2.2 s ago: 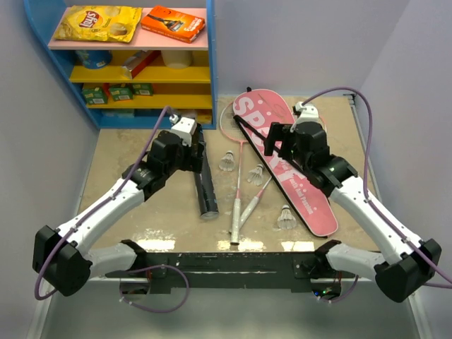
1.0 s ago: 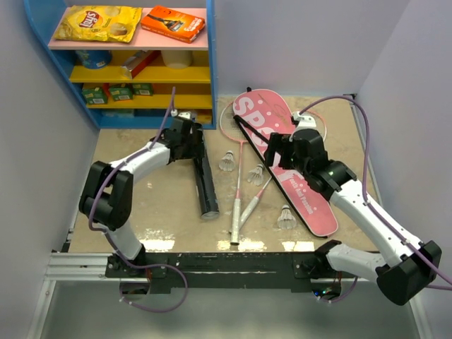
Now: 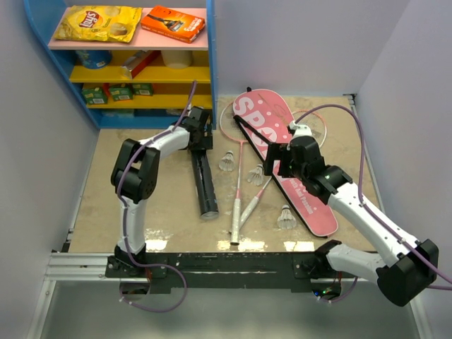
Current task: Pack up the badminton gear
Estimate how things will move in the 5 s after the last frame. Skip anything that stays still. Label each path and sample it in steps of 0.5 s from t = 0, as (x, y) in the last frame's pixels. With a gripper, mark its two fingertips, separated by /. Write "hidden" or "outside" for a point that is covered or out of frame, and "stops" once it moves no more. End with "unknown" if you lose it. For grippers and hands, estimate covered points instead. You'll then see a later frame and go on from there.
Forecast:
black shuttlecock tube: (203, 172) (199, 176) (195, 182) (201, 183) (208, 199) (202, 208) (206, 211) stops
clear plastic tube lid: hidden hidden hidden (228, 137) (254, 168) (251, 184) (256, 189) (257, 189) (259, 190) (274, 177) (306, 163)
robot's left gripper: (187, 147)/(206, 147) (188, 149)/(205, 149) (186, 151)/(204, 154) (214, 146)/(229, 158) (230, 173)/(238, 193) (228, 186)/(234, 207) (235, 192)/(239, 213) stops
robot's right gripper: (264, 164)/(288, 164) (264, 166)/(288, 166) (263, 167)/(287, 167) (265, 167)/(290, 167) (267, 177)/(290, 174) (259, 198)/(268, 190) (255, 193)/(259, 190) (254, 193)/(254, 193) (257, 192)/(257, 192) (265, 170)/(265, 170) (311, 154)/(311, 154)

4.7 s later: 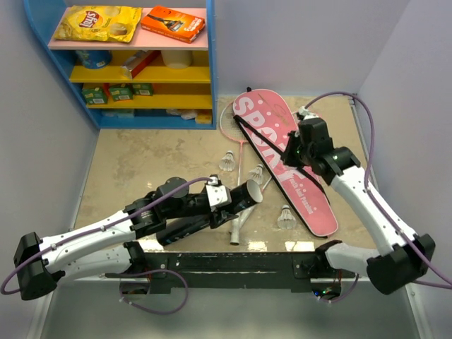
black shuttlecock tube: (208, 214) (208, 213) (208, 212) (207, 210) (203, 209) (200, 206) (198, 206) stops
clear plastic tube lid: (287, 165) (322, 162) (330, 167) (330, 167) hidden (330, 167) (330, 167) hidden hidden hidden hidden
robot's left gripper: (233, 193)/(238, 215) (231, 190)/(238, 212) (229, 188)/(237, 208) (228, 186)/(236, 206) (223, 183)/(233, 203) (214, 178)/(226, 198) (212, 180)/(224, 200) stops
robot's right gripper: (282, 157)/(282, 157) (324, 159)/(324, 159) (326, 164)/(332, 168) (318, 147)/(332, 154) (265, 156)/(281, 155) (252, 176)/(266, 169) (236, 171)/(248, 160) (225, 167)/(233, 156) (226, 162)/(231, 155) (228, 156)/(228, 156) (245, 130)/(245, 130)

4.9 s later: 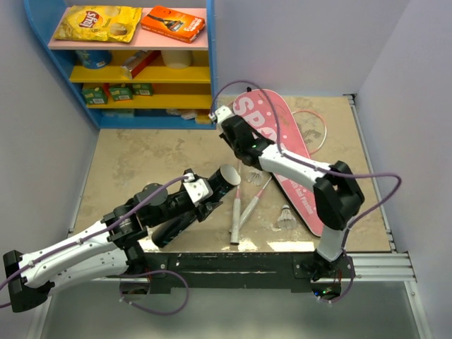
black shuttlecock tube: (196, 206) (194, 206) (190, 206) (186, 207) (185, 210) (186, 212) (187, 213) stops
white shuttlecock: hidden hidden (243, 150) (243, 171) (240, 185) (237, 186) hidden hidden hidden hidden hidden
robot's left gripper: (211, 180)/(222, 200) (212, 181)/(223, 201) (209, 180)/(220, 200) (208, 182)/(218, 202) (211, 185)/(220, 205) (214, 188)/(221, 210) (214, 190)/(221, 211) (210, 194)/(217, 215) (214, 190)/(222, 212) stops
robot's right gripper: (240, 137)/(240, 137) (250, 124)/(250, 124) (252, 143)/(252, 143) (248, 167)/(248, 167) (249, 181)/(249, 181) (232, 185)/(232, 185) (224, 193)/(224, 193) (220, 199)/(223, 196) (240, 175)/(249, 169) (258, 171)/(269, 166) (253, 184)/(264, 176)

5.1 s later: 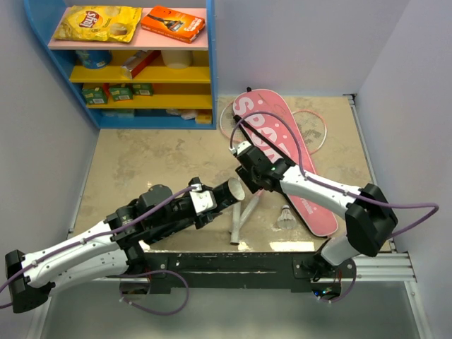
white shuttlecock: hidden hidden hidden hidden hidden hidden (248, 180) (244, 187) (240, 194) hidden hidden
robot's right gripper: (254, 183)/(264, 175) (256, 181)/(264, 173) (257, 173)/(258, 171) (259, 159)/(259, 159) (260, 144)/(260, 144) (255, 159)/(255, 159) (258, 181)/(258, 181) (253, 190)/(253, 190) (241, 192)/(241, 192) (232, 194)/(232, 194) (223, 200)/(223, 200)

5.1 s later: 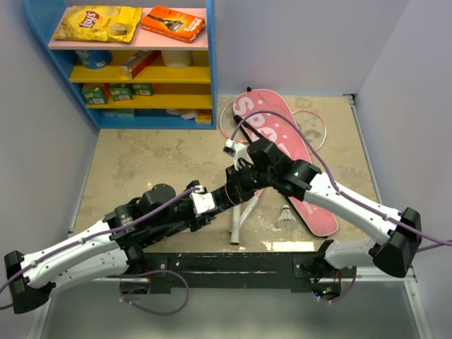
black shuttlecock tube: (186, 215) (188, 214) (190, 214) stops
white shuttlecock: (286, 218) (286, 218) (286, 218) (286, 218) (286, 218) hidden (286, 218) hidden hidden (276, 172) (265, 170)
robot's left gripper: (210, 195)/(216, 216) (211, 194)/(218, 215) (216, 193)/(222, 215) (216, 193)/(222, 215) (215, 193)/(221, 215) (216, 193)/(222, 215) (215, 193)/(221, 215) (216, 193)/(222, 216) (217, 193)/(223, 216) stops
robot's right gripper: (221, 202)/(222, 201) (225, 196)/(234, 189) (262, 174)/(279, 169) (271, 193)/(287, 188) (271, 211)/(285, 212) (269, 216)/(282, 222) (274, 216)/(286, 225) (281, 214)/(289, 222) (286, 210)/(286, 210) (281, 183)/(281, 183) (270, 170)/(270, 170)

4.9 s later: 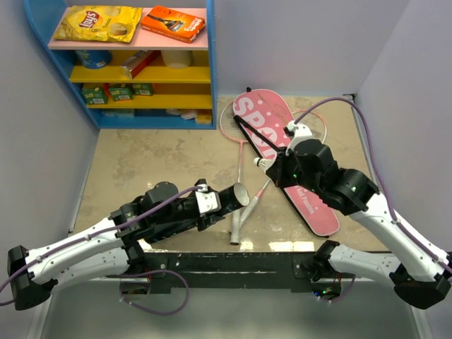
white shuttlecock: (266, 165) (264, 182) (255, 193) (243, 198) hidden hidden (240, 200) (243, 202) (243, 203) (243, 203) (239, 202)
robot's left gripper: (220, 194)/(225, 216) (219, 195)/(224, 217) (219, 196)/(224, 218) (220, 198)/(224, 220) (221, 200)/(224, 222) (215, 204)/(218, 225) (218, 199)/(222, 221) (223, 200)/(226, 223) stops
robot's right gripper: (268, 171)/(268, 171) (272, 187)/(272, 187) (263, 201)/(263, 201) (248, 202)/(248, 202) (233, 208)/(233, 208) (225, 213)/(225, 213) (230, 204)/(238, 198) (259, 174)/(276, 171) (262, 172)/(275, 170) (256, 185)/(256, 185) (244, 198)/(244, 198)

